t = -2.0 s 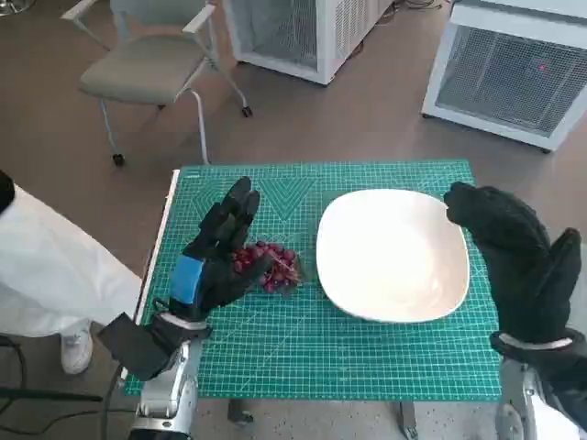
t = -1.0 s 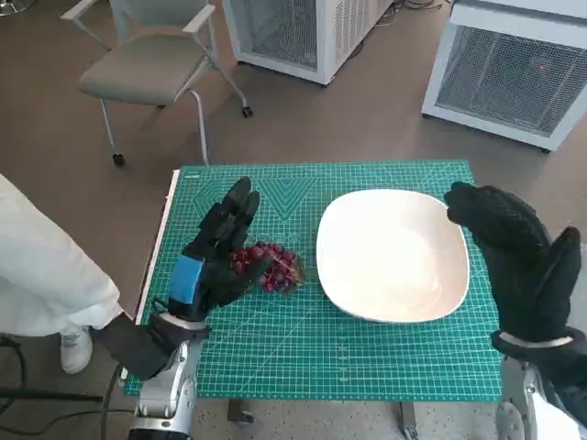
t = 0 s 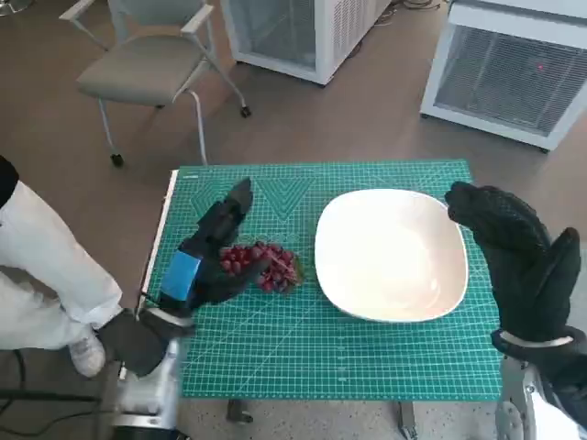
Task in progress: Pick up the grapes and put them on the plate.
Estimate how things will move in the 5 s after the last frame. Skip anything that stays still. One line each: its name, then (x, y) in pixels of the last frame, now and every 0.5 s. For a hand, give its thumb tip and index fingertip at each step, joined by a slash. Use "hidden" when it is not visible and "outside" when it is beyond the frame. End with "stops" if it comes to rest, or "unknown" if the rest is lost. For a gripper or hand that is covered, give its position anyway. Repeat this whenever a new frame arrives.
left black-gloved robot hand: (267, 262)/(249, 192) (251, 279)/(253, 199) (253, 293)/(267, 210) (266, 296)/(282, 217) (273, 290)/(288, 223) (272, 281)/(286, 228) (270, 278)/(287, 234) (269, 276)/(287, 238) (269, 272)/(286, 240) (268, 269)/(285, 242) (268, 265)/(285, 241)

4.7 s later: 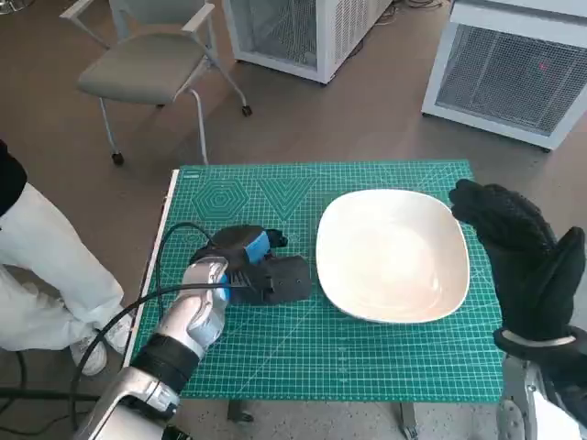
bunch of red grapes: hidden hidden hidden hidden (260, 210) (259, 205) (274, 208) (320, 210) (381, 204) (407, 212) (417, 217)
left black-gloved robot hand: (268, 268)/(284, 243) (269, 263)/(285, 239) (270, 258)/(287, 236) (271, 247)/(289, 220) (273, 231)/(293, 196) (272, 224)/(295, 185) (285, 227)/(308, 187) (330, 230)/(354, 189) (388, 228)/(421, 184) (411, 236)/(448, 197) (422, 239)/(457, 203)
right black-gloved robot hand: (577, 230)/(460, 185) (577, 230)/(460, 185) (578, 230)/(460, 185) (578, 230)/(460, 185) (579, 230)/(460, 184) (580, 230)/(460, 183) (581, 231)/(461, 184) (583, 236)/(468, 185) (585, 248)/(485, 187) (585, 257)/(504, 192) (585, 261)/(520, 192)

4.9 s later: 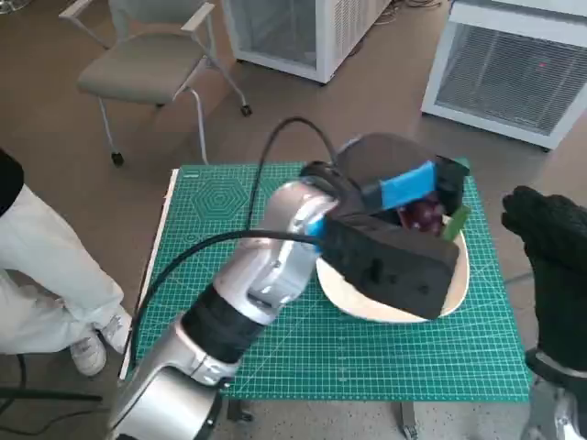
bunch of red grapes: (416, 215) (419, 221) (421, 226) hidden (417, 257) stops
left black-gloved robot hand: (421, 238)/(456, 203) (424, 242)/(460, 203) (427, 245)/(463, 203) (425, 251)/(468, 188) (412, 251)/(459, 175) (380, 248)/(420, 172) (339, 244)/(366, 174) (299, 241)/(312, 175) (280, 246)/(286, 182) (274, 256)/(280, 191) (268, 266)/(273, 201)
right black-gloved robot hand: (585, 260)/(520, 192) (585, 262)/(521, 194) (585, 265)/(522, 197) (585, 264)/(520, 197) (585, 263)/(515, 197) (585, 261)/(507, 196) (585, 259)/(499, 195) (585, 256)/(490, 194) (585, 253)/(484, 193) (585, 249)/(480, 192) (585, 246)/(476, 191)

